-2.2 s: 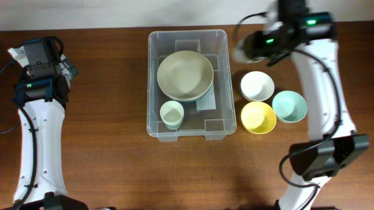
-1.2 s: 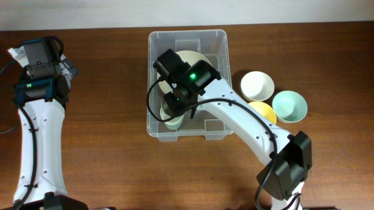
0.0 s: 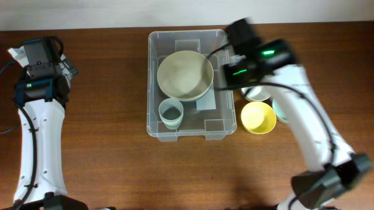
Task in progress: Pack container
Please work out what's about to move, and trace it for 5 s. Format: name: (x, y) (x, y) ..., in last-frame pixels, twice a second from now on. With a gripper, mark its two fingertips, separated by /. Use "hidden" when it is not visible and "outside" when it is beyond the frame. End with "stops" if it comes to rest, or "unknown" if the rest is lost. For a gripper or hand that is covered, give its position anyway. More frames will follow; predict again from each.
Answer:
mint green bowl: (289, 107) (289, 107) (289, 107) (289, 107) (289, 107) (289, 107) (289, 107) (292, 106) (280, 107) (247, 110) (215, 113)
robot's right gripper: (234, 79)/(247, 77) (297, 79)/(315, 83) (291, 100)/(307, 105) (298, 110)/(314, 118) (295, 110)/(310, 121) (294, 108)/(305, 118) (294, 112)/(301, 119) (297, 115)/(297, 116) (321, 94)/(321, 94) (254, 83)/(254, 83) (222, 101)/(222, 101)

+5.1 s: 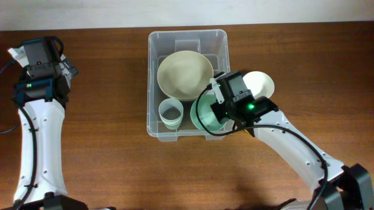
yellow bowl: (258, 118) (258, 118) (258, 118) (258, 118) (260, 118) (263, 117) (266, 117) (276, 116) (284, 115) stops
robot's right gripper: (221, 103)/(221, 103) (215, 97)/(228, 91) (255, 88)/(271, 87) (275, 97)/(291, 101) (266, 111)/(282, 114) (261, 116)/(275, 120) (275, 123)/(276, 124) (297, 128)/(297, 128) (300, 118)/(300, 118) (297, 106)/(313, 116) (291, 110)/(312, 121)

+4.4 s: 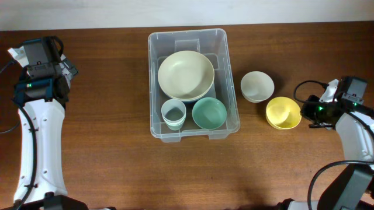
yellow bowl: (283, 113) (283, 113) (283, 113) (283, 113) (296, 94) (249, 100) (214, 109) (212, 109) stops
robot's right gripper: (302, 109)/(307, 112) (294, 106)/(315, 118) (285, 112)/(302, 120) (292, 118)/(292, 118) (303, 95)/(303, 95) (249, 90)/(249, 90) (228, 96)/(228, 96) (219, 102)/(234, 95) (220, 90)/(231, 85) (225, 100)/(225, 100) (223, 107)/(223, 107)

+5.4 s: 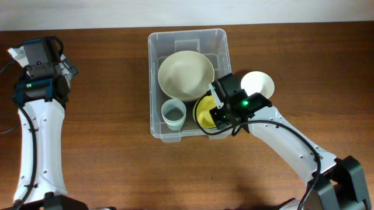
small white bowl: (257, 87) (257, 87) (257, 87) (257, 87) (257, 87) (257, 87) (257, 87) (259, 85) (262, 82) (252, 80) (229, 80)
robot's right gripper: (222, 114)/(222, 114) (223, 117)/(223, 117) (220, 101)/(220, 101) (221, 103)/(221, 103) (221, 96)/(221, 96) (246, 63)/(246, 63) (285, 62)/(305, 70) (261, 85)/(276, 89) (268, 89)/(268, 89) (276, 82)/(276, 82) (248, 64)/(248, 64)

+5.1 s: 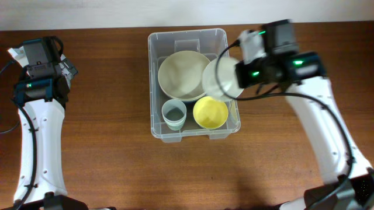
small white bowl: (223, 79) (212, 94) (210, 106) (211, 112) stops
robot's right gripper: (234, 74)/(234, 74) (223, 91)/(223, 91) (217, 93)/(230, 88) (223, 82)/(242, 76) (277, 58)/(309, 64) (295, 59)/(326, 67) (295, 59)/(326, 67) (295, 59)/(326, 67) (295, 59)/(326, 67) (306, 32)/(341, 43) outside

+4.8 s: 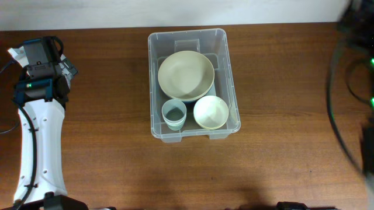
robot's left gripper: (30, 88)/(59, 67) (30, 88)/(59, 67) (30, 88)/(59, 67) (30, 88)/(59, 67) (30, 88)/(59, 67) (30, 88)/(59, 67) (30, 88)/(59, 67) (30, 88)/(59, 67) (24, 94)/(56, 70) outside/(57, 185) (53, 201)/(85, 179)
robot's right gripper: outside outside (312, 119)/(354, 125) (289, 117)/(325, 122) (278, 123)/(312, 126) (275, 127)/(308, 129) stops

